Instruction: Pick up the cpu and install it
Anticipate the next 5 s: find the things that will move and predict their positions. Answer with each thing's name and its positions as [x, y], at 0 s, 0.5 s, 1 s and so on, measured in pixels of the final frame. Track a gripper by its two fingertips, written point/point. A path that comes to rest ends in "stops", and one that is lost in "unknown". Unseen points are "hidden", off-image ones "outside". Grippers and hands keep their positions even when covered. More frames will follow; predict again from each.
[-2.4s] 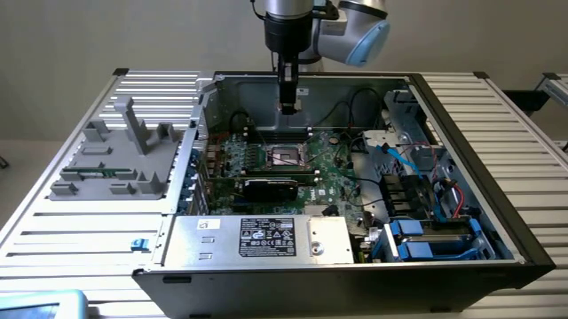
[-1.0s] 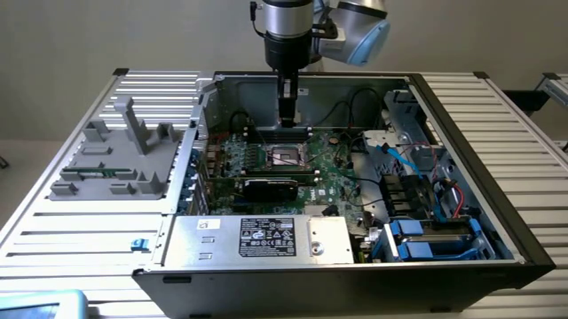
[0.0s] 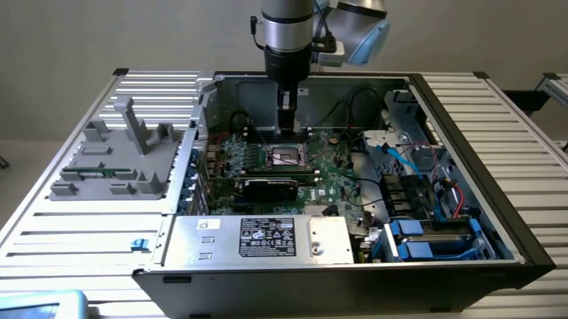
silver square cpu: [288, 128] [288, 132] [287, 136] [287, 139] [287, 140] [287, 141] [286, 142] [285, 143] stops
gripper: [287, 135]/[288, 120] [287, 139]/[288, 124] [287, 143]/[288, 127] [287, 146]/[288, 131] [287, 148]/[288, 132] [287, 148]/[287, 132] [287, 150]/[286, 134] stops

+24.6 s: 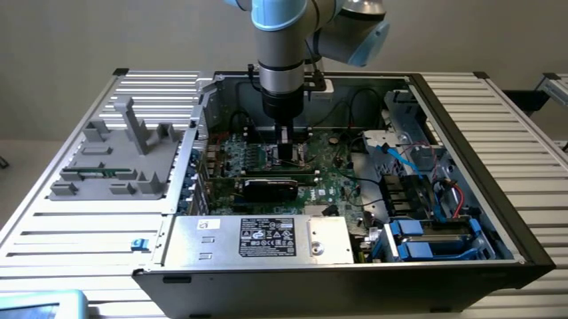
gripper: [285, 164]/[285, 148] [286, 165]/[285, 147] [286, 164]/[285, 146] [286, 157]/[285, 139] [287, 150]/[286, 132] [287, 145]/[286, 127] [288, 138]/[287, 120] [288, 134]/[287, 116] stops

